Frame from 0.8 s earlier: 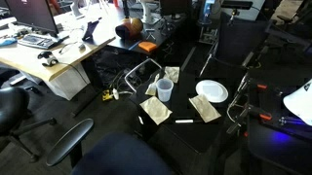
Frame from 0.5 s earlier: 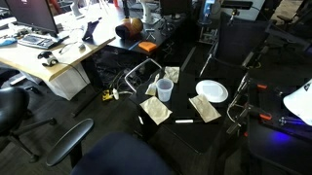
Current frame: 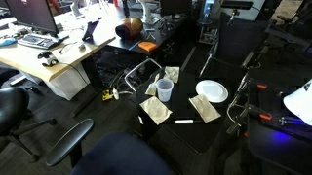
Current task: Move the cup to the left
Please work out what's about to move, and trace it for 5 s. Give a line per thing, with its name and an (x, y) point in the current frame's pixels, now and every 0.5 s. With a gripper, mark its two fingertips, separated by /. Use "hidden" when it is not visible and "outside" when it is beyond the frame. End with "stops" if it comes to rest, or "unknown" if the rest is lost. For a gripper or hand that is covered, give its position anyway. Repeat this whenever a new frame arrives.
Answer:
gripper: outside (294, 24)/(292, 34) (241, 45)/(232, 55) (216, 51)/(204, 60) (215, 52)/(203, 61) (203, 50)/(189, 57) (190, 58)/(176, 64) (184, 68)/(171, 74) (183, 73)/(170, 80) (179, 76)/(167, 83) (177, 77)/(165, 83)

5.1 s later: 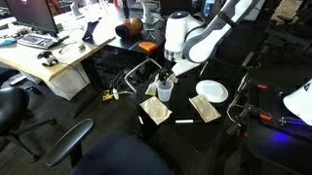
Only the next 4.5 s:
translucent plastic cup: (165, 90) (165, 90) (163, 89) (162, 86) (173, 80) (184, 77) (187, 73) stops
gripper: (176, 78)/(164, 84) (173, 82)/(164, 86) (169, 85)/(167, 86) (168, 83)/(167, 83) (178, 76)/(178, 77) (191, 74)/(191, 74) (194, 71)/(193, 71) (196, 70)/(190, 69) (205, 61)/(192, 59) (208, 54)/(194, 52)

